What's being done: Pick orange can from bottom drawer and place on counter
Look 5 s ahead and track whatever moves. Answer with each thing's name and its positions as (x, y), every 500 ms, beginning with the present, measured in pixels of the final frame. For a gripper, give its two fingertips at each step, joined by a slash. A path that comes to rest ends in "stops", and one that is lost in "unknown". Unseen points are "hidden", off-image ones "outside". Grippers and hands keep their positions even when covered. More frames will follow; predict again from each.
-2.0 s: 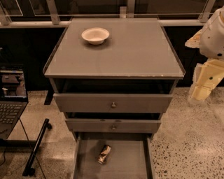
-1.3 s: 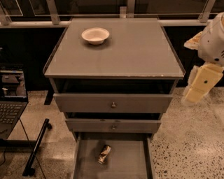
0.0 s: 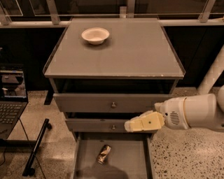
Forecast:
robot gripper with yellow fingers: (126, 127)/(155, 106) (123, 126)/(153, 109) (115, 125)/(145, 120) (112, 126)/(140, 122) (108, 126)/(136, 125) (106, 127)/(132, 128) (106, 128)/(128, 130) (106, 130)/(127, 132) (106, 130)/(126, 133) (104, 135)/(122, 142) (104, 137)/(119, 146)

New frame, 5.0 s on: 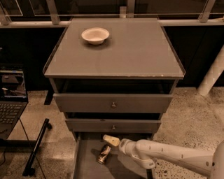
robot gripper with yellow fingers: (104, 137)/(119, 146) (104, 138)/(119, 147) (102, 140)/(117, 148) (98, 143)/(112, 151) (96, 145)/(110, 152) (95, 145)/(109, 152) (92, 145)/(107, 152) (91, 145)/(107, 151) (91, 145)/(107, 151) (92, 146)/(106, 151) (95, 149)/(105, 152)

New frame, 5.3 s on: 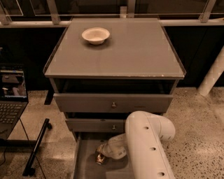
orange can: (102, 155) (102, 155) (103, 156) (101, 161) (104, 163) (106, 164) (110, 162) (117, 155) (124, 149) (123, 149) (123, 145)
robot gripper with yellow fingers: (98, 150)/(105, 152) (98, 150)/(105, 152) (99, 151)/(105, 153) (97, 156)/(104, 158) (98, 159)/(105, 160) (101, 159)/(108, 160) (105, 157)/(112, 158) (112, 150)/(119, 151) (118, 144)/(125, 144) (117, 144)/(125, 145) (118, 141)/(125, 141)

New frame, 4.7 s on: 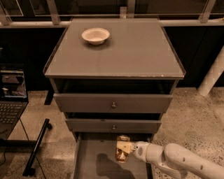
orange can: (123, 149) (124, 141) (128, 128) (129, 125) (133, 115) (137, 100) (140, 82) (141, 79) (140, 69) (137, 58) (132, 49)
robot gripper with yellow fingers: (117, 144)/(124, 145) (118, 137)/(126, 136) (120, 125)/(130, 122) (121, 122)/(131, 119) (125, 113)/(136, 109) (128, 98)/(140, 94) (130, 80)/(143, 75) (130, 76)/(143, 72) (130, 67)/(142, 63) (128, 56)/(139, 52) (125, 47)/(135, 43)

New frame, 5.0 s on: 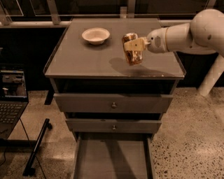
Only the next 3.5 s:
orange can: (132, 49) (133, 41) (135, 40) (137, 43) (139, 47) (137, 48) (136, 49) (137, 51)
robot gripper with yellow fingers: (125, 47)/(135, 43) (125, 38)/(135, 34) (127, 36)/(137, 33) (129, 39)/(139, 35) (130, 43)/(140, 38) (127, 44)/(141, 38) (123, 43)/(144, 37) (120, 43)/(148, 36)

